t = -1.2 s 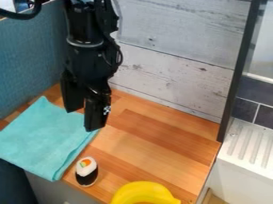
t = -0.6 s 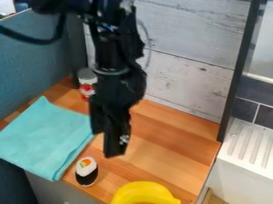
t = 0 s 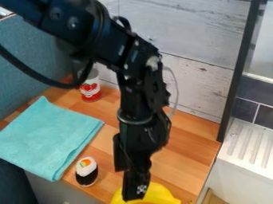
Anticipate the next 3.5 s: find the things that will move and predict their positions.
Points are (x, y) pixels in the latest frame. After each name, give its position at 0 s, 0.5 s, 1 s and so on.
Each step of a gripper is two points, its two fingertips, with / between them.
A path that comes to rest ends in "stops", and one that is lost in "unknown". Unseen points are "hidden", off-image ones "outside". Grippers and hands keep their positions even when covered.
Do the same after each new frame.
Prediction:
yellow toy banana: (143, 195) (144, 195) (143, 175) (150, 134) (163, 110) (171, 120) (173, 124) (175, 128)
black robot gripper: (134, 198)/(122, 170) (143, 202)/(132, 186) (143, 188)/(135, 171) (149, 146)/(142, 130) (161, 120)/(156, 106) (165, 126)/(160, 111) (162, 125)/(155, 107) (158, 124)/(149, 103)

